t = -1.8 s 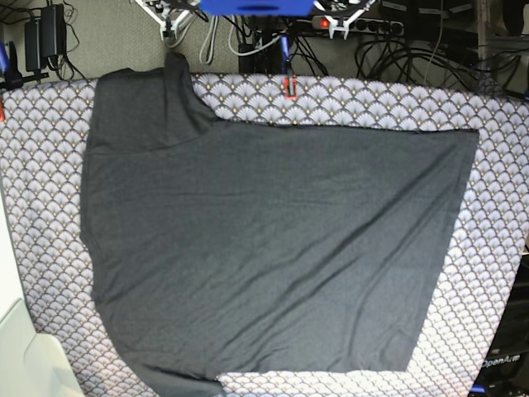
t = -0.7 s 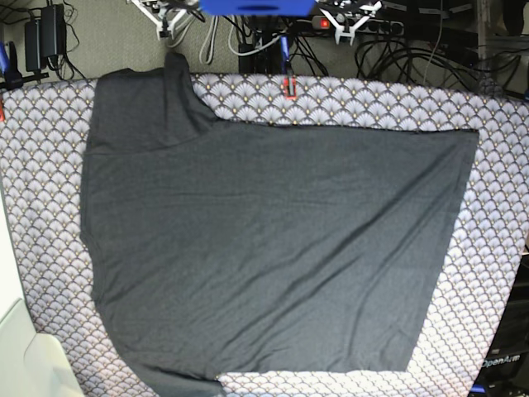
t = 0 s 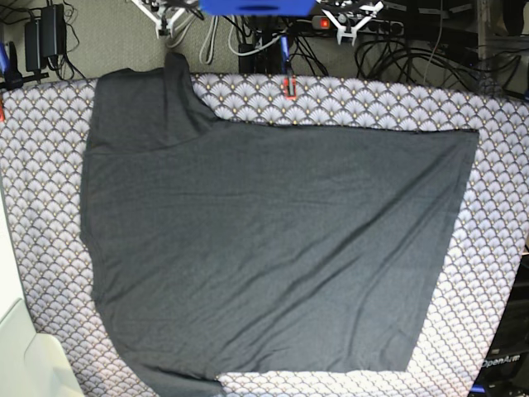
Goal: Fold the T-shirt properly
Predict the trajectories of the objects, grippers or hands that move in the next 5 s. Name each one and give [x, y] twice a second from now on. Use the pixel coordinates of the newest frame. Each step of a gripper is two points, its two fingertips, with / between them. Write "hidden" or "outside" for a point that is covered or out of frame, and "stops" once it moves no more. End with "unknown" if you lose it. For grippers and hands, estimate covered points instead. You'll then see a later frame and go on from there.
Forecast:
robot's left gripper: [341, 6]/[341, 6] [342, 6]/[342, 6] [359, 6]/[359, 6] [395, 29]/[395, 29] [414, 57]/[414, 57] [422, 61]/[421, 61] [424, 67]/[424, 67] [425, 68]/[424, 68] [455, 79]/[455, 79] [492, 99]/[475, 108] [497, 115]/[484, 125]
robot's right gripper: [175, 1]/[174, 1] outside [160, 7]/[158, 7] [130, 32]/[128, 32] [116, 76]/[103, 79] [95, 118]/[79, 121] [107, 95]/[93, 97] [120, 93]/[112, 94] [117, 93]/[116, 93] stops

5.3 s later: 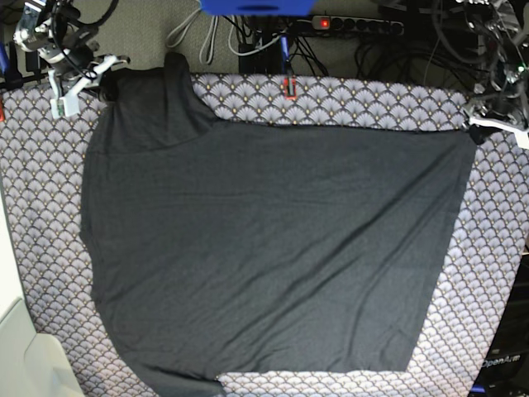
dark grey T-shirt: [257, 232] [257, 232] [257, 232] [257, 231] [257, 228] [260, 216] [263, 210] stops
robot's left gripper: [494, 132]/[480, 142] [491, 135]/[479, 146] [474, 135]/[466, 140] [470, 137]/[468, 138] [476, 125]/[475, 126] [498, 111]/[497, 112] [514, 114]/[513, 114] stops
robot's right gripper: [118, 92]/[116, 92] [118, 92]/[116, 92] [119, 92]/[117, 92] [117, 93]/[116, 93] [99, 85]/[98, 85] [74, 85]/[73, 85] [55, 90]/[53, 90] [77, 85]/[73, 86] [86, 86]/[68, 89] [91, 80]/[74, 82] [104, 81]/[87, 84]

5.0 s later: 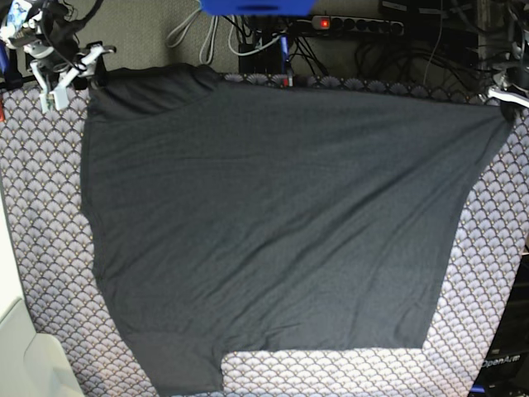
dark grey T-shirt: [264, 209] [264, 209] [264, 209] [264, 209] [263, 211] [258, 221] [256, 236] [256, 248] [257, 257] [258, 265] [259, 266]
robot's left gripper: [513, 116]/[512, 117] [513, 116]/[512, 117] [514, 116]/[513, 117] [514, 116]/[513, 117] [517, 123]/[516, 124] [525, 154]/[524, 155] [527, 169]/[527, 170] [511, 186]/[510, 186] [507, 218]/[506, 218] [497, 246]/[496, 247] [494, 250]/[492, 250]
robot's right gripper: [104, 81]/[87, 84] [105, 86]/[87, 88] [113, 92]/[96, 94] [104, 91]/[102, 91] [97, 104]/[95, 104] [79, 131]/[77, 131] [79, 167]/[77, 168] [85, 188]/[83, 189] [85, 214]/[83, 215] [97, 244]/[96, 245] [107, 259]/[106, 259]

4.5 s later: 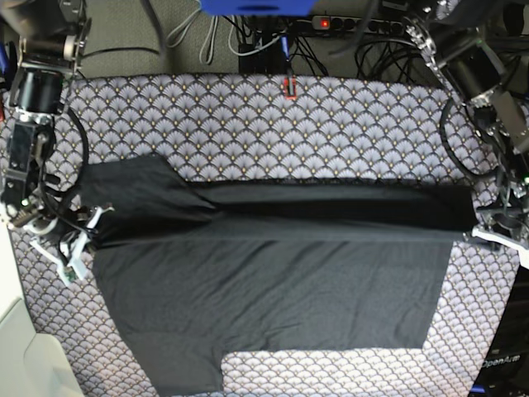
dark grey T-shirt: [258, 265] [259, 266] [260, 267] [261, 270] [261, 275] stops
robot's left gripper: [497, 246]/[496, 247] [494, 250]/[492, 250] [493, 251]/[492, 252] [491, 251]/[490, 251] [495, 266]/[494, 267] [481, 270]/[480, 271] [492, 260]/[467, 273] [501, 224]/[464, 241] [489, 205]/[454, 223] [479, 202]/[444, 220] [472, 195]/[439, 215]
robot's right gripper: [97, 244]/[96, 245] [107, 259]/[106, 259] [112, 266]/[111, 267] [108, 279]/[107, 279] [110, 284]/[109, 285] [112, 285]/[110, 286] [117, 279]/[105, 284] [113, 248]/[96, 257] [113, 234]/[96, 243] [113, 229]/[95, 238] [113, 223]/[96, 232]

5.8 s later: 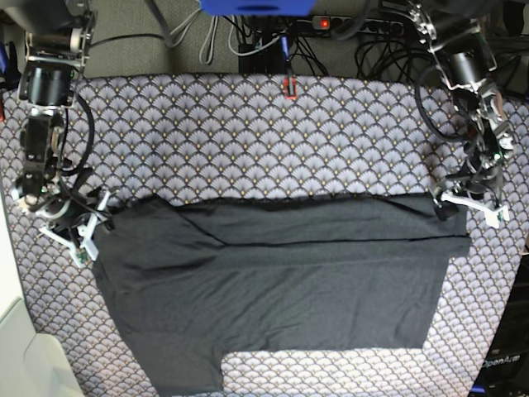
dark grey T-shirt: [261, 276] [261, 276] [260, 276] [260, 276] [260, 276] [260, 276] [263, 261] [264, 225] [267, 202] [269, 189] [269, 189]
robot's left gripper: [472, 198]/[443, 215] [450, 207]/[449, 208] [455, 206]/[453, 207] [455, 205]/[454, 206] [455, 205]/[454, 206] [455, 205]/[454, 206] [466, 181]/[465, 182] [476, 158]/[474, 158] [489, 121]/[488, 122] [487, 121]/[485, 121] [486, 123]/[473, 125]
robot's right gripper: [111, 225]/[94, 233] [97, 227]/[79, 235] [99, 210]/[82, 218] [92, 204]/[75, 210] [96, 205]/[79, 211] [89, 208]/[87, 208] [74, 205]/[72, 205] [52, 166]/[50, 167] [40, 126]/[38, 127] stops

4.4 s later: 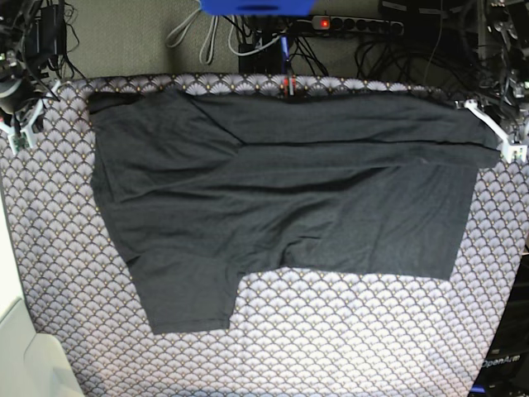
robot's left gripper: [487, 121]/[486, 121] [482, 126]/[478, 126] [495, 149]/[475, 150] [527, 161]/[506, 169] [507, 257]/[487, 267] [466, 268]/[448, 278] [455, 255]/[437, 264] [465, 250]/[448, 259] [459, 248]/[446, 255] [455, 247]/[454, 247] [463, 243]/[462, 244]
robot's right gripper: [41, 127]/[39, 128] [41, 127]/[39, 127] [31, 151]/[29, 152] [12, 202]/[9, 203] [79, 243]/[63, 248] [81, 242]/[65, 246] [79, 235]/[64, 239] [79, 235]/[64, 239] [78, 237]/[63, 241] [101, 258]/[88, 261] [121, 247]/[109, 249]

